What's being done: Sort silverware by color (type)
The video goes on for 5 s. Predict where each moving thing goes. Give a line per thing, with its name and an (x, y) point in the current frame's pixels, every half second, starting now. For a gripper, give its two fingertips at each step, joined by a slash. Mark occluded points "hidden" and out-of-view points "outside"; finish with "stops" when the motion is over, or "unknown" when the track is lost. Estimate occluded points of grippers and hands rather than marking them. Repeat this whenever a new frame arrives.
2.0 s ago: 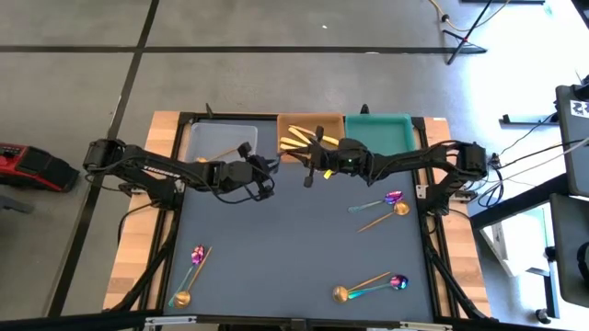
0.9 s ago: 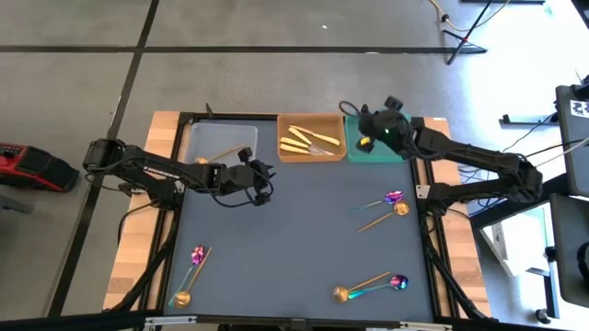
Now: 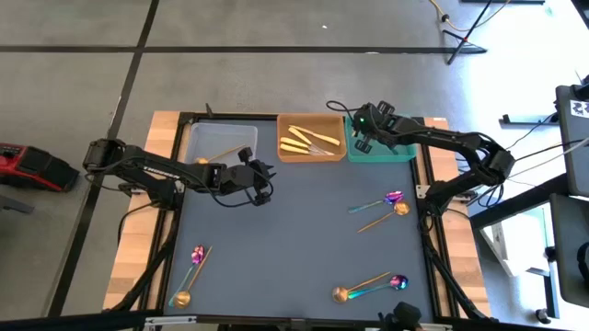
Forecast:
iridescent spoon: (380, 201) (380, 201) (380, 201) (380, 201) (380, 202) (380, 203) (379, 198) hidden (377, 140) (378, 142) (379, 146)
robot's left gripper: (274, 168)/(276, 173) (274, 168)/(276, 173) (278, 178)/(280, 184) (279, 180)/(281, 186) (279, 180)/(281, 186) (279, 182)/(281, 188) (279, 183)/(281, 189) (276, 185)/(276, 191) (264, 177)/(264, 183) stops
robot's right gripper: (368, 124)/(369, 123) (361, 141)/(366, 131) (367, 185)/(368, 175) (374, 201)/(374, 192) (371, 207)/(370, 197) (371, 204)/(371, 203) (369, 196)/(369, 196) (366, 171)/(366, 170) (370, 133)/(370, 132) (374, 134)/(374, 134) (376, 137)/(376, 137)

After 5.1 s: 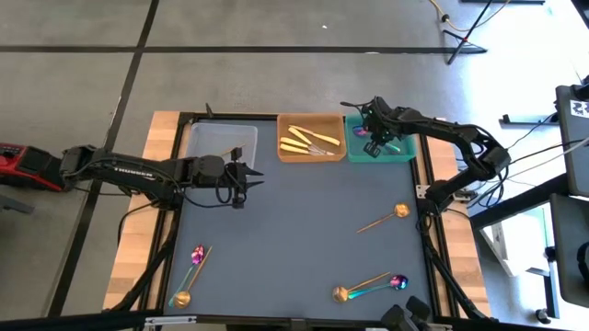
robot's left gripper: (263, 176)/(264, 182) (264, 176)/(264, 182) (269, 205)/(269, 211) (266, 226)/(266, 232) (264, 230)/(263, 236) (264, 229)/(263, 236) (264, 229)/(263, 235) (264, 228)/(264, 234) (262, 219)/(261, 225) (257, 200)/(257, 206) (266, 183)/(267, 193)
robot's right gripper: (376, 138)/(377, 137) (366, 146)/(371, 138) (360, 189)/(362, 180) (376, 218)/(377, 209) (381, 225)/(383, 216) (380, 225)/(380, 219) (379, 222)/(379, 222) (368, 220)/(368, 219) (349, 206)/(349, 205) (323, 184)/(323, 183) (298, 183)/(298, 183)

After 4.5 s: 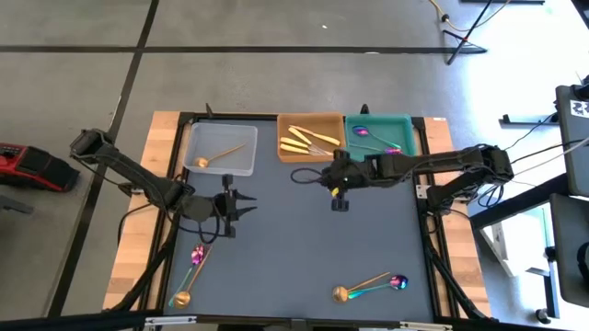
gold spoon: hidden hidden hidden hidden (289, 197) hidden hidden hidden hidden (219, 154) (219, 154)
robot's left gripper: (257, 200)/(257, 206) (266, 183)/(267, 193) (281, 184)/(283, 196) (284, 188)/(285, 197) (284, 192)/(284, 194) (260, 171)/(260, 172) (227, 137)/(228, 139) (221, 141)/(223, 142) (221, 141)/(226, 146) (245, 165)/(248, 171) (269, 203)/(268, 211)
robot's right gripper: (323, 184)/(323, 183) (298, 183)/(298, 183) (281, 195)/(281, 195) (280, 194)/(280, 193) (280, 195)/(280, 193) (290, 195)/(290, 184) (291, 197)/(291, 185) (292, 197)/(292, 186) (293, 197)/(293, 186) (293, 197)/(293, 186) (294, 214)/(293, 203)

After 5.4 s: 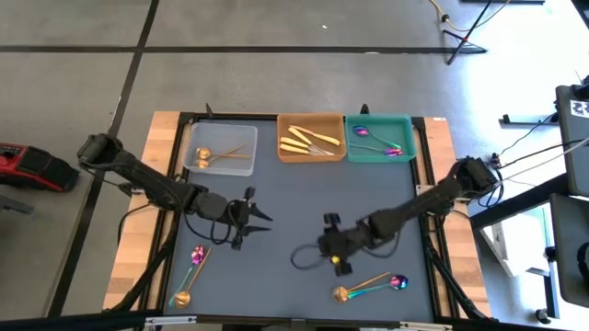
gold spoon: (356, 287) (356, 287) (357, 287) (357, 285) (345, 268) (329, 248) (320, 233) (310, 218) (301, 204) (294, 197) (285, 197)
robot's left gripper: (272, 222)/(270, 229) (274, 228)/(272, 236) (274, 227)/(272, 235) (274, 227)/(272, 235) (274, 227)/(272, 234) (274, 227)/(273, 234) (277, 227)/(276, 234) (268, 215)/(268, 223) (265, 197)/(266, 204) (273, 191)/(272, 198) (273, 191)/(273, 199)
robot's right gripper: (319, 253)/(317, 242) (346, 288)/(345, 276) (354, 289)/(353, 277) (354, 285)/(354, 280) (349, 275)/(349, 275) (325, 249)/(325, 249) (294, 247)/(294, 247) (288, 221)/(288, 221) (291, 203)/(291, 203) (281, 197)/(281, 197) (272, 197)/(272, 197)

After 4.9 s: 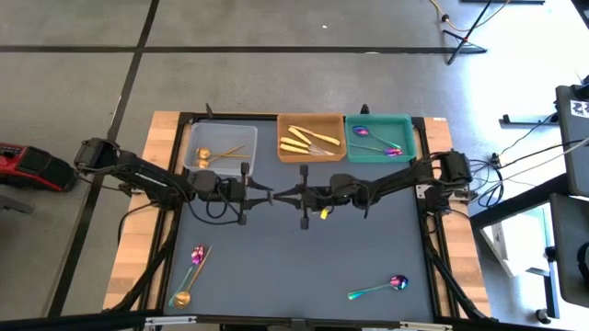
gold spoon: (286, 197) (282, 200) (279, 200) (262, 187) (230, 161) (218, 145) (222, 147) stops
robot's left gripper: (273, 191)/(273, 199) (274, 196)/(273, 204) (277, 204)/(277, 205) (272, 188)/(272, 189) (242, 153)/(243, 154) (221, 141)/(222, 142) (222, 151)/(223, 152) (221, 153)/(223, 157) (237, 152)/(240, 158) (245, 206)/(247, 212) (210, 266)/(213, 271)
robot's right gripper: (274, 196)/(274, 196) (268, 199)/(268, 199) (268, 203)/(268, 203) (276, 192)/(278, 184) (295, 207)/(295, 196) (296, 208)/(296, 197) (296, 209)/(296, 198) (297, 209)/(297, 198) (297, 212)/(297, 201) (303, 244)/(301, 233) (308, 256)/(305, 245)

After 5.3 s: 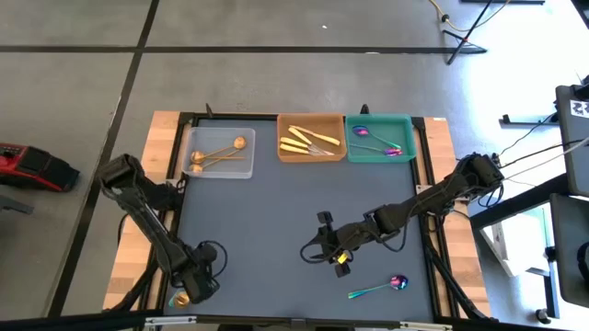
gold spoon: (190, 281) hidden hidden hidden hidden hidden (215, 158) (219, 161) (222, 165) hidden (222, 165)
robot's left gripper: (195, 275)/(200, 280) (195, 278)/(199, 281) (199, 280)/(200, 281) (225, 279)/(226, 280) (245, 231)/(245, 233) (234, 164)/(234, 166) (228, 148)/(228, 150) (220, 158)/(220, 160) (221, 151)/(224, 157) (237, 179)/(239, 185) (214, 219)/(217, 226)
robot's right gripper: (310, 257)/(307, 245) (314, 260)/(311, 249) (314, 260)/(311, 249) (316, 264)/(312, 253) (318, 252)/(315, 241) (314, 233)/(313, 222) (313, 229)/(312, 218) (312, 227)/(312, 216) (312, 224)/(312, 213) stops

